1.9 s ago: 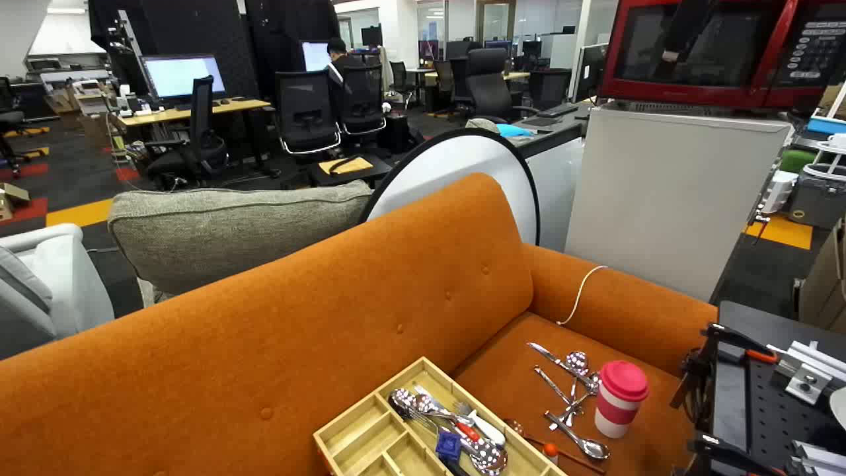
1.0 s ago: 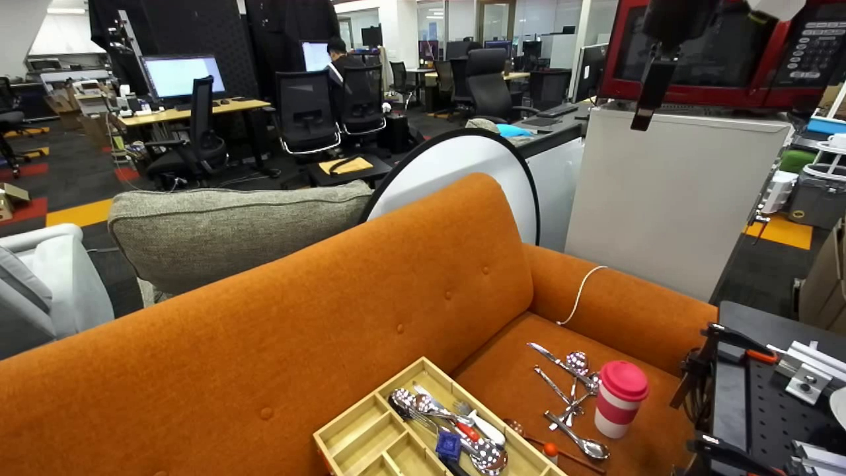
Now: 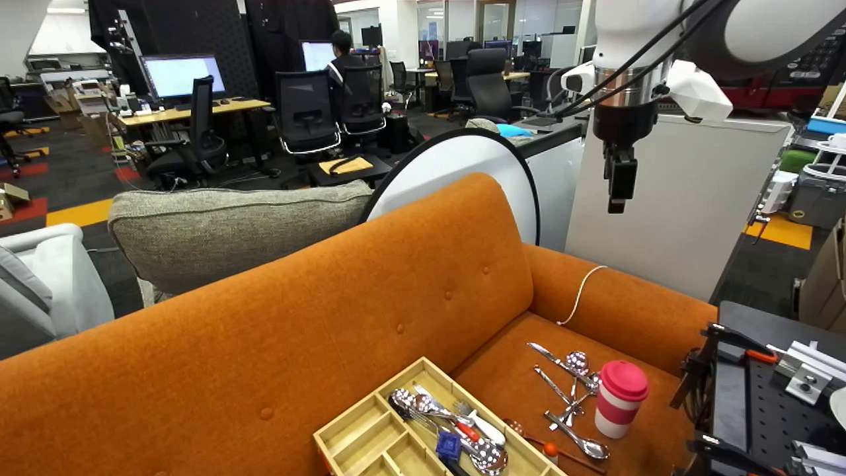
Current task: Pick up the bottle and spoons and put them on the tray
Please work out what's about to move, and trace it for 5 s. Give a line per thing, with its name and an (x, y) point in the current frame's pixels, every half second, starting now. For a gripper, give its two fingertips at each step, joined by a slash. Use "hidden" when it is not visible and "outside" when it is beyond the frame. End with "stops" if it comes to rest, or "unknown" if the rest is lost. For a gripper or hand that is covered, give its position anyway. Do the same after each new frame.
gripper: (607, 177)/(613, 209) (602, 211)/(604, 240) (588, 287)/(582, 314) (583, 303)/(574, 329) (580, 312)/(571, 338) (558, 350)/(548, 375) (544, 365)/(535, 388) (543, 371)/(534, 394) (531, 398)/(521, 421) (522, 416)/(514, 442) (528, 413)/(521, 440)

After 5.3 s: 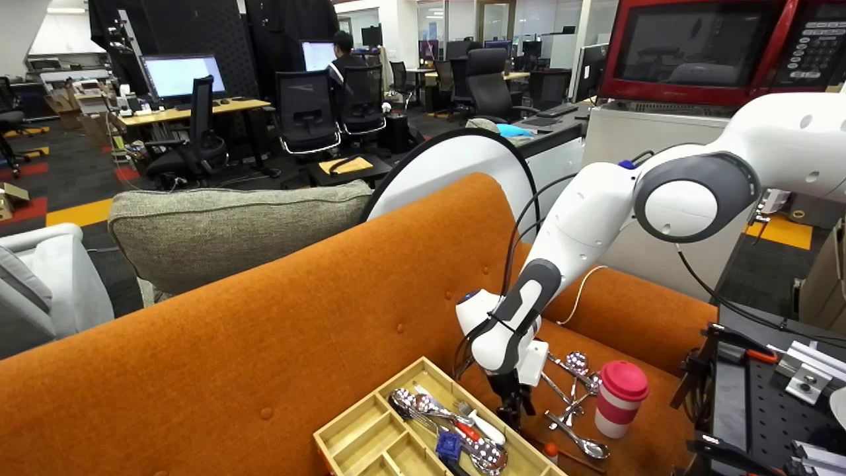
small white bottle with orange cap: (551, 457) (551, 457) (551, 457) (553, 456) (554, 455) (554, 452) (546, 439) (530, 399) (518, 377) (519, 403) (520, 428)
gripper: (530, 414)/(523, 441) (542, 421)/(535, 449) (550, 425)/(543, 452) (548, 434)/(542, 458) (549, 440)/(544, 457) (550, 445)/(547, 455) (542, 434)/(540, 443) (527, 388)/(523, 396) (510, 359)/(507, 367) (488, 357)/(487, 366) (497, 412)/(501, 422)

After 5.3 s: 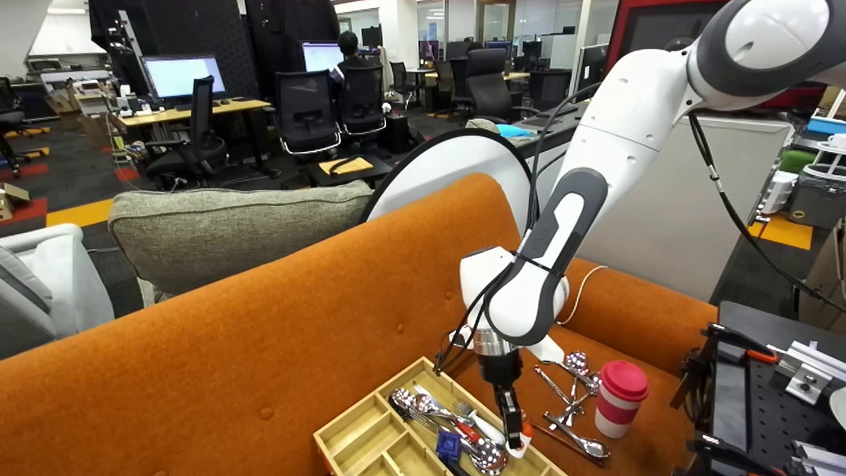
small white bottle with orange cap: (521, 442) (523, 456) (518, 464) stops
gripper: (508, 432)/(513, 443) (513, 449)/(517, 459) (504, 437)/(511, 457) (488, 392)/(494, 416) (503, 365)/(499, 389) (530, 383)/(517, 405) (545, 406)/(529, 427) (544, 406)/(527, 427) (542, 419)/(529, 444) (543, 429)/(533, 457) (545, 430)/(537, 450)

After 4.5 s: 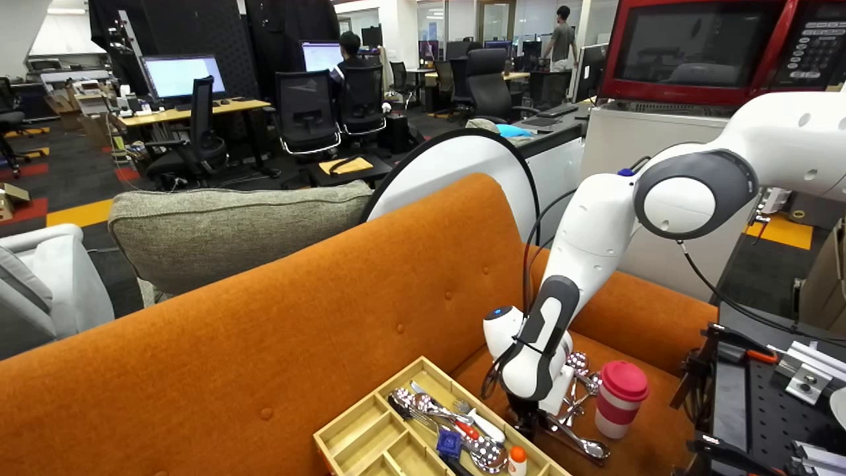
brown wooden spoon: (554, 436) (554, 436) (552, 436) (550, 435) (528, 399) (499, 357) (456, 361) (440, 394) (444, 421) stops
gripper: (543, 430)/(533, 458) (545, 430)/(536, 451) (544, 433)/(542, 439) (543, 433)/(542, 436) (514, 394)/(513, 396) (492, 352)/(491, 355) (447, 358)/(447, 362) (430, 393)/(430, 396) (433, 399)/(433, 406) (436, 388)/(434, 409) (467, 340)/(458, 365)

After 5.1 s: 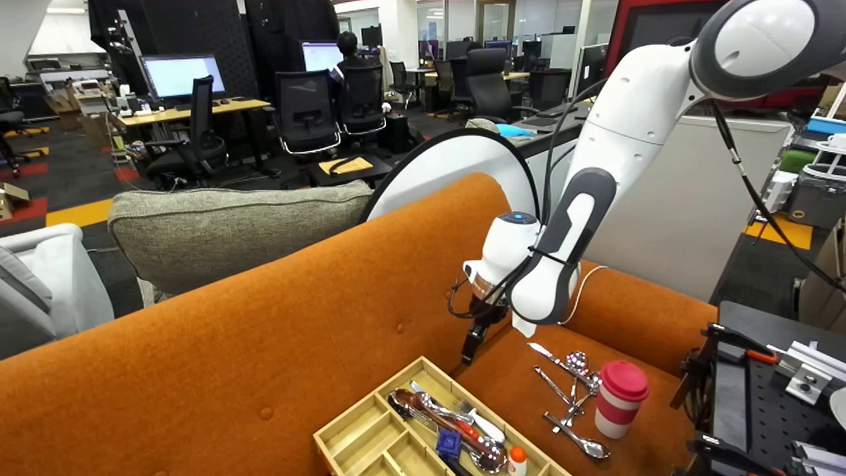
large silver spoon: (578, 438) (578, 438) (578, 438) (578, 438) (578, 438) (578, 438) (577, 439) (569, 445) (564, 442) (534, 417) (510, 407)
gripper: (475, 338)/(465, 362) (526, 360)/(508, 380) (559, 405)/(540, 426) (564, 416)/(543, 437) (556, 412)/(536, 433) (555, 419)/(535, 441) (552, 422)/(538, 437) (546, 429)/(543, 433) (544, 430)/(544, 431) (512, 404)/(511, 405) (488, 366)/(488, 367)

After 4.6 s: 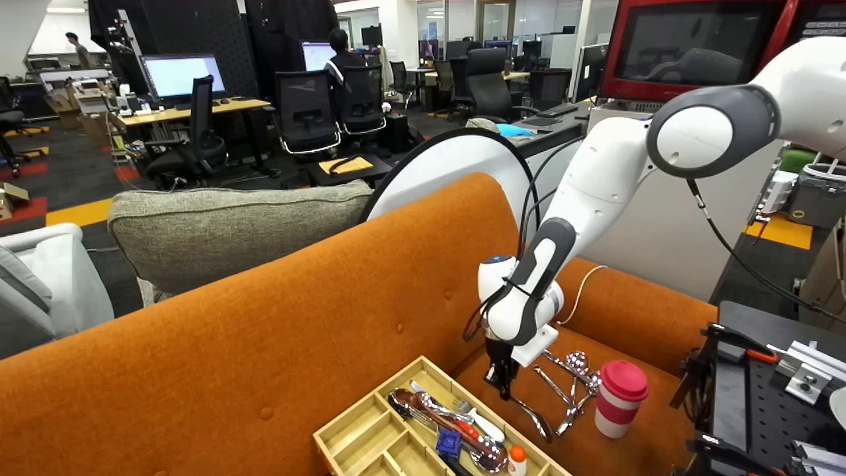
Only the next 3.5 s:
large silver spoon: (527, 411) (505, 406) (483, 400) (464, 399) (457, 414) stops
gripper: (505, 396)/(505, 396) (481, 361)/(480, 361) (441, 362)/(441, 363) (433, 380)/(433, 381) (426, 391)/(425, 397) (428, 370)/(424, 389) (460, 338)/(447, 359) (515, 351)/(496, 368)

